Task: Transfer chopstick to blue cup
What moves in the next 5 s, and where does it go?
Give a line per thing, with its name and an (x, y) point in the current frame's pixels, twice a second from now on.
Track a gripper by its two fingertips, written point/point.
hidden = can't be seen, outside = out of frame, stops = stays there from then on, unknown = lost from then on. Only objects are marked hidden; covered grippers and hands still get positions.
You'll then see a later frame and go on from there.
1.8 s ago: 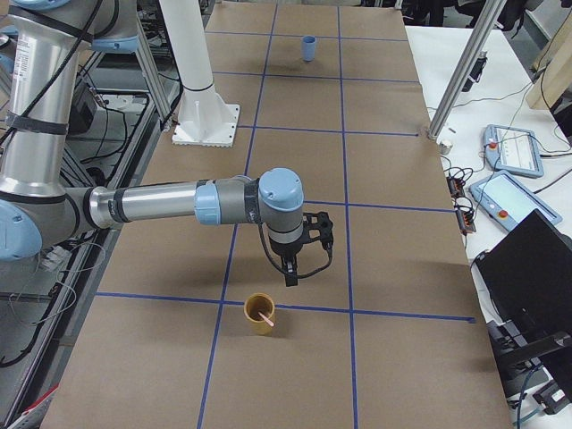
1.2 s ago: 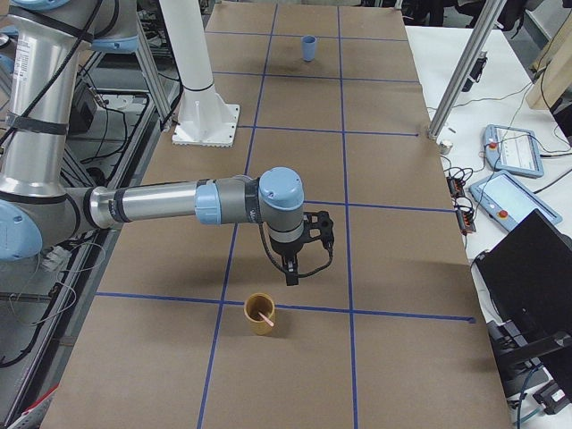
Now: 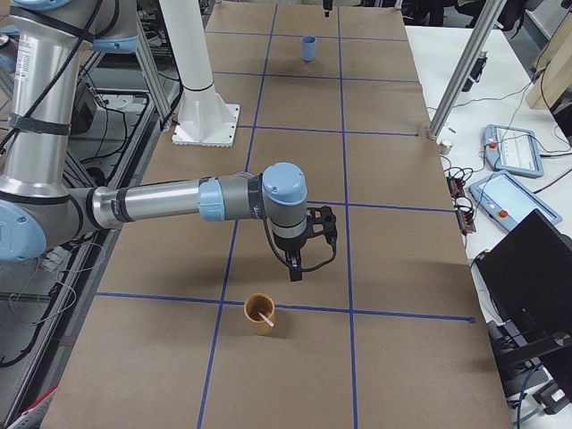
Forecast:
blue cup: (308, 48) (308, 48) (308, 48) (308, 48) (311, 48) (313, 69) (313, 102) (312, 113) (311, 115) stops
robot's left gripper: (329, 14)/(326, 20) (318, 29)/(315, 35) (311, 37)/(308, 43) (309, 44)/(307, 46) (309, 44)/(309, 45) (323, 54)/(323, 54) (316, 94)/(316, 95) (309, 113)/(309, 113) (309, 111)/(309, 113) (327, 76)/(326, 85) (345, 32)/(340, 40)

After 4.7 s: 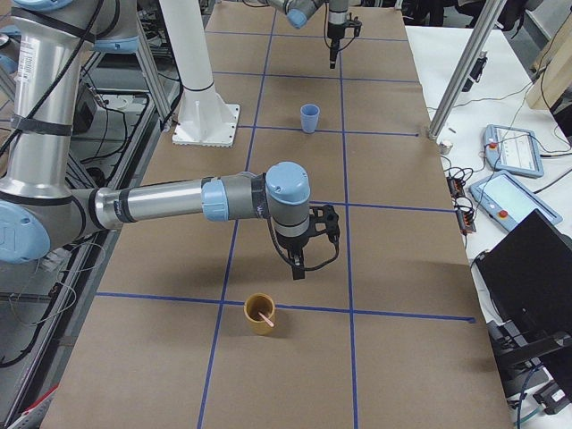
pink chopstick: (265, 319) (265, 319) (265, 319) (265, 319) (266, 319) (266, 319) (267, 318) hidden hidden hidden (317, 242)
robot's left gripper: (334, 61)/(332, 69) (348, 20)/(342, 28) (347, 0)/(340, 7) stops
robot's right gripper: (294, 245)/(299, 275) (293, 247)/(295, 277) (278, 269)/(270, 300) (281, 294)/(264, 325) (282, 301)/(266, 327) (280, 307)/(267, 328) (276, 317)/(272, 323) (281, 314)/(280, 316) (285, 302)/(284, 305) (300, 290)/(299, 293) (340, 237)/(340, 241)

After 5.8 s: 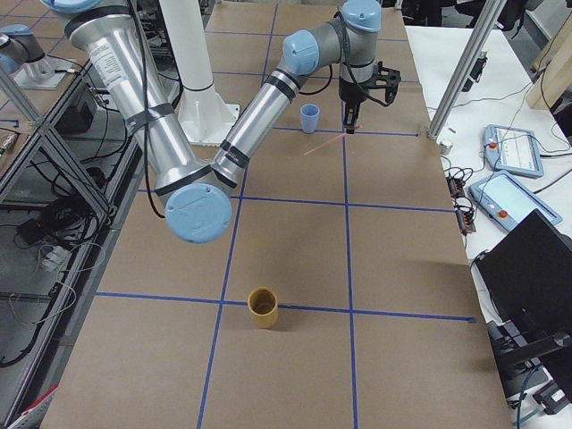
pink chopstick: (332, 140) (330, 116) (328, 94) (323, 101) (318, 109) (316, 112) (316, 112) hidden hidden (316, 112) (316, 112)
robot's right gripper: (352, 135)/(351, 137) (343, 105)/(343, 107) (341, 87)/(340, 89) (332, 94)/(331, 95) (324, 102)/(323, 103) (325, 95)/(321, 101) (346, 85)/(339, 100) (372, 119)/(373, 137) (365, 182)/(372, 206) (317, 254)/(323, 284) (292, 276)/(295, 308)

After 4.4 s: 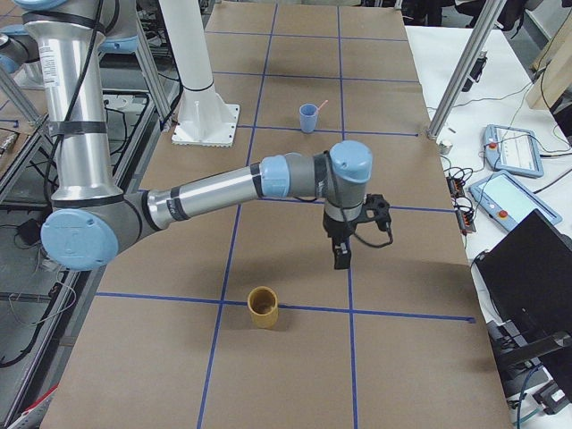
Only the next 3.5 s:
robot's right gripper: (330, 240)/(337, 269) (293, 275)/(297, 307) (292, 275)/(295, 307) (295, 272)/(299, 304) stops

